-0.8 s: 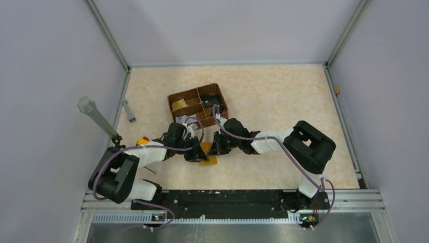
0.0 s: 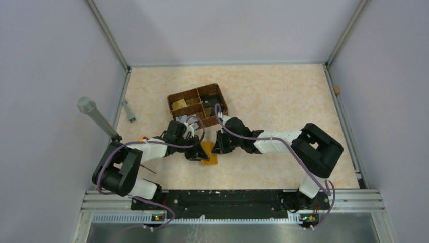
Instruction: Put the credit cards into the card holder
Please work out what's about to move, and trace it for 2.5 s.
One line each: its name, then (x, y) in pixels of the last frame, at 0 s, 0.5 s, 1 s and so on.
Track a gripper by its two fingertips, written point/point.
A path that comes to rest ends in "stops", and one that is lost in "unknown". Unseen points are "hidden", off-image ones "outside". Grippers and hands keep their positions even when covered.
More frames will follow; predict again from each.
robot's left gripper: (208, 159)/(208, 159) (208, 159)/(208, 159) (207, 159)/(207, 159) (206, 159)/(207, 159) (200, 157)/(210, 153) (173, 131)/(189, 125)
robot's right gripper: (212, 152)/(212, 152) (212, 151)/(212, 151) (210, 151)/(210, 151) (209, 151)/(209, 151) (217, 139)/(225, 138) (252, 118)/(266, 118)

